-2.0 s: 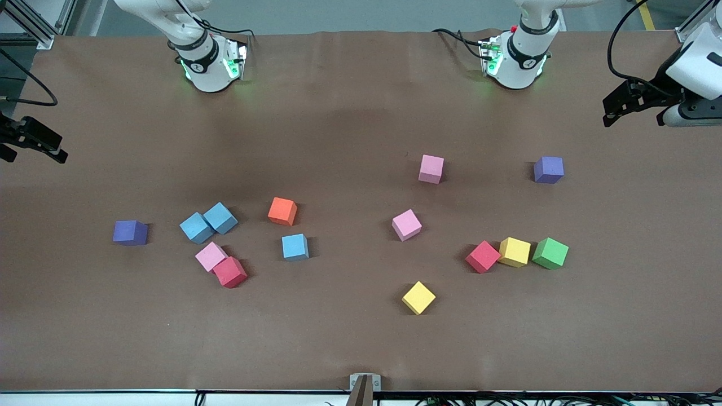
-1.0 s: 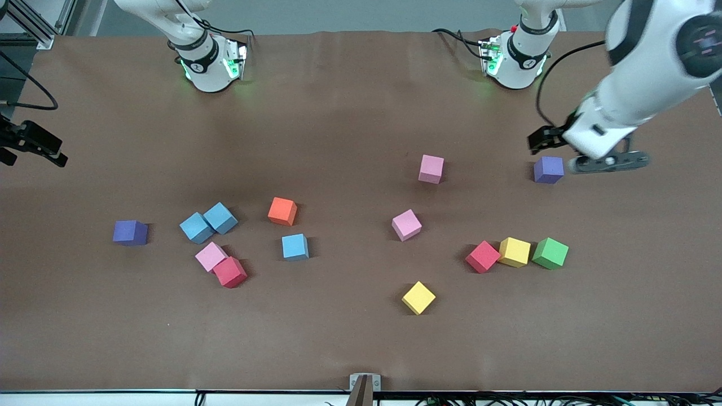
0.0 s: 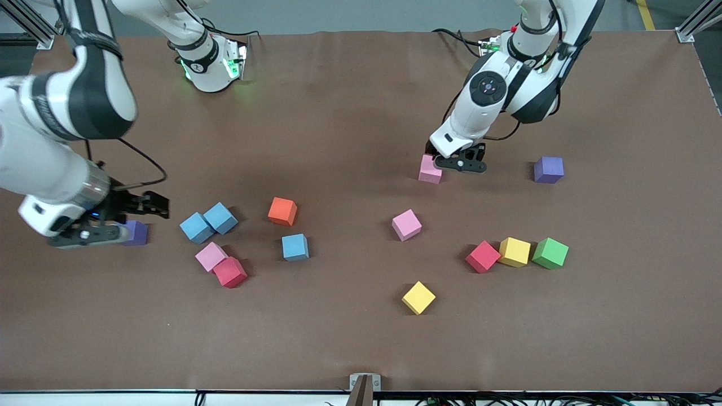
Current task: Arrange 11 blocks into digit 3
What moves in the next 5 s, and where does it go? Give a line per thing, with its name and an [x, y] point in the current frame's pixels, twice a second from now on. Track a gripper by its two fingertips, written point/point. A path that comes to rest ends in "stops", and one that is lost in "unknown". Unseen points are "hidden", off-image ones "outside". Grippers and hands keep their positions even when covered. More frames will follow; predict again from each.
pink block: [431, 169] [431, 169] [430, 170] [413, 169] [384, 160] [369, 162] stops
light blue block: [294, 247] [294, 247] [294, 247] [294, 247] [294, 247] [296, 248] [294, 252] [286, 255] [281, 253] [279, 250] [269, 242]
robot's left gripper: [434, 158]/[464, 161] [418, 161]/[446, 162] [421, 162]/[442, 164] [407, 165]/[423, 165] [375, 150]/[391, 150] [360, 156]/[376, 156] [355, 155]/[371, 155] [349, 161]/[376, 159] [369, 189]/[399, 181] [408, 220]/[436, 206] [416, 231]/[443, 216]
robot's right gripper: [129, 220]/[169, 215] [219, 240]/[252, 229] [261, 245]/[292, 235] [271, 250]/[300, 240] [277, 251]/[306, 241] [284, 249]/[307, 241] [285, 254]/[302, 248] [276, 258]/[294, 251] [271, 252]/[289, 245] [270, 252]/[288, 245] [260, 247]/[276, 234]

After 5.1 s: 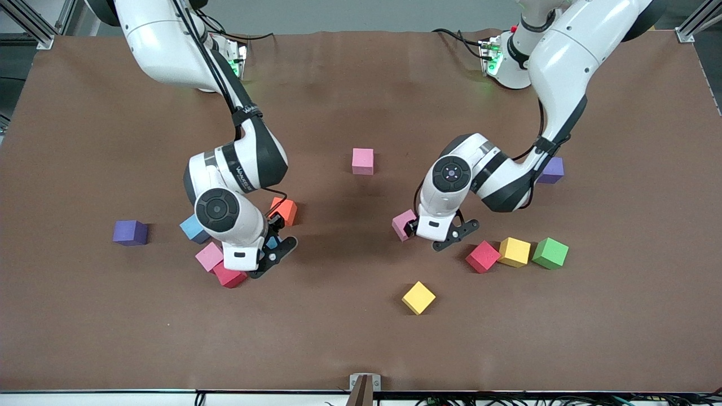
pink block: [406, 224] [406, 224] [406, 224] [409, 223] [403, 193] [398, 176] [391, 166] [386, 161] stops
light blue block: [267, 241] [267, 241] [261, 242] [265, 240] [264, 239] [273, 231] [288, 219] [303, 202] [315, 183] [327, 169] [332, 164]
robot's left gripper: [415, 231]/[442, 216] [399, 232]/[425, 217] [399, 231]/[421, 217] [409, 229]/[417, 215] [405, 198]/[406, 183] [403, 179]/[402, 164] [391, 171]/[390, 156] [386, 167]/[386, 152] stops
robot's right gripper: [260, 247]/[275, 234] [259, 247]/[273, 233] [254, 248]/[270, 235] [256, 236]/[276, 234] [254, 232]/[273, 235] [270, 220]/[284, 234] [284, 206]/[294, 223] [296, 197]/[300, 215] [318, 171]/[319, 188] [329, 159]/[330, 175] [333, 156]/[333, 172]

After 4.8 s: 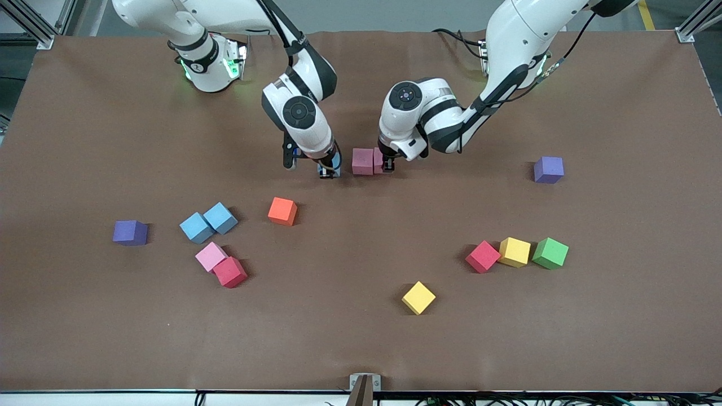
robot's left gripper: [385, 167]/[385, 152] [385, 167]/[385, 152] [384, 168]/[383, 153] [383, 172]/[383, 147] [380, 172]/[380, 146] [380, 166]/[381, 139] [389, 182]/[390, 153] [416, 219]/[420, 187] [440, 251]/[453, 220] [442, 290]/[462, 266] [426, 311]/[443, 288]
robot's right gripper: [330, 156]/[330, 172] [336, 157]/[336, 172] [338, 156]/[338, 172] [340, 155]/[339, 171] [342, 155]/[341, 170] [343, 155]/[342, 171] [345, 154]/[344, 172] [346, 150]/[345, 176] [343, 150]/[340, 179] [278, 196]/[280, 226] [251, 207]/[267, 232]

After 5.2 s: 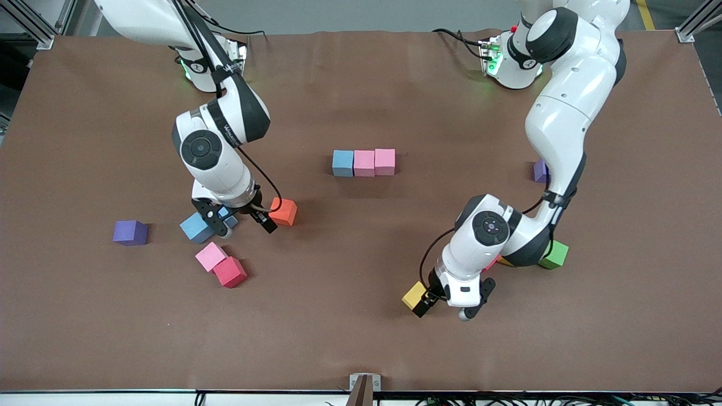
orange block: [282, 211] [282, 211] [282, 211] [282, 211] [282, 211] [285, 214] [301, 218] [331, 204] [340, 195] stops
yellow block: [419, 298] [418, 298] [416, 303] [430, 303] [455, 300] [466, 295] [464, 283] [461, 272] [458, 261] stops
robot's left gripper: [418, 312]/[435, 290] [411, 313]/[428, 292] [412, 314]/[423, 299] [425, 312]/[437, 297] [458, 313]/[470, 296] [466, 308]/[477, 289] [466, 296]/[474, 275] [463, 288]/[471, 267] [459, 276]/[468, 255] stops
robot's right gripper: [251, 205]/[271, 227] [251, 205]/[280, 215] [265, 202]/[294, 208] [267, 206]/[296, 210] [268, 207]/[295, 212] [274, 210]/[291, 212] [292, 214]/[310, 215] [321, 199]/[339, 198] [328, 193]/[346, 191] stops

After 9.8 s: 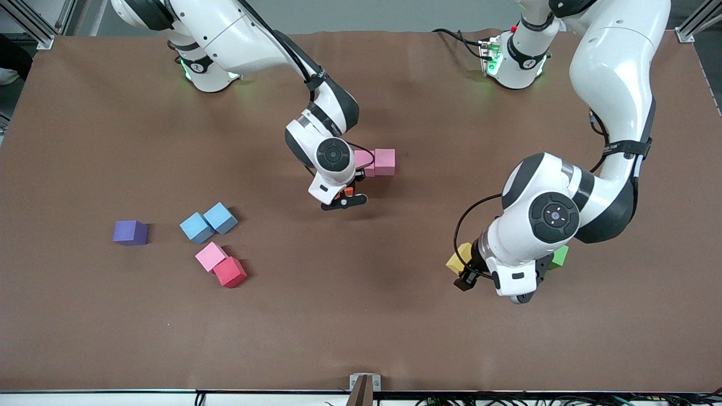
robot's right gripper: [333, 184]/[349, 181] [333, 183]/[350, 180] [329, 181]/[353, 176] [327, 186]/[356, 181] [277, 209]/[310, 210] [201, 257]/[230, 269] [205, 272]/[233, 282] [203, 282]/[235, 275] [211, 281]/[238, 264] [213, 276]/[240, 259] [220, 277]/[246, 259]

